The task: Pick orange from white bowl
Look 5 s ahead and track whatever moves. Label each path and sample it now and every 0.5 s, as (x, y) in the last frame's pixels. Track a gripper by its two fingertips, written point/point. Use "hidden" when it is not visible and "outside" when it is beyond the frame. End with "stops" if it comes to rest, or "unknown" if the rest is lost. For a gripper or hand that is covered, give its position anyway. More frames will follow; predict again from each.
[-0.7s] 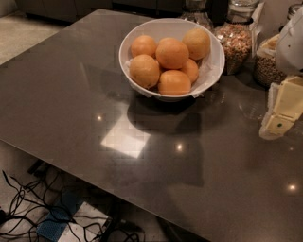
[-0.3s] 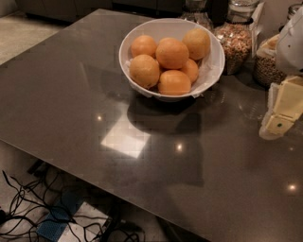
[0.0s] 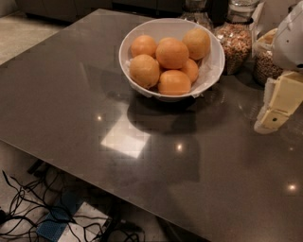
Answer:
robot gripper: (259, 129)/(255, 46) (239, 111)/(232, 28) (229, 103)/(219, 19) (220, 99)/(209, 14) (210, 90)/(196, 10) (208, 90)/(195, 11) (206, 87)/(197, 11) (203, 82)/(198, 13) (198, 79)/(197, 17) (192, 75)/(192, 23) (186, 71)/(186, 25)

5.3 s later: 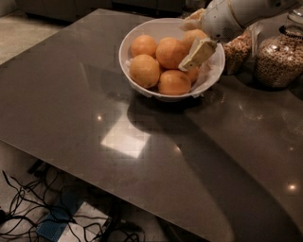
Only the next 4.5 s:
orange: (172, 53) (172, 53) (172, 53) (172, 53) (172, 53) (172, 54) (171, 53) (171, 53) (171, 52) (176, 47)
robot gripper: (182, 68)/(181, 26) (177, 68)/(176, 29) (172, 69)/(170, 33) (169, 70)/(166, 36) (168, 70)/(164, 37) (166, 69)/(164, 39) (165, 67)/(163, 40) (165, 67)/(163, 40) (165, 66)/(164, 39) (173, 62)/(169, 30)

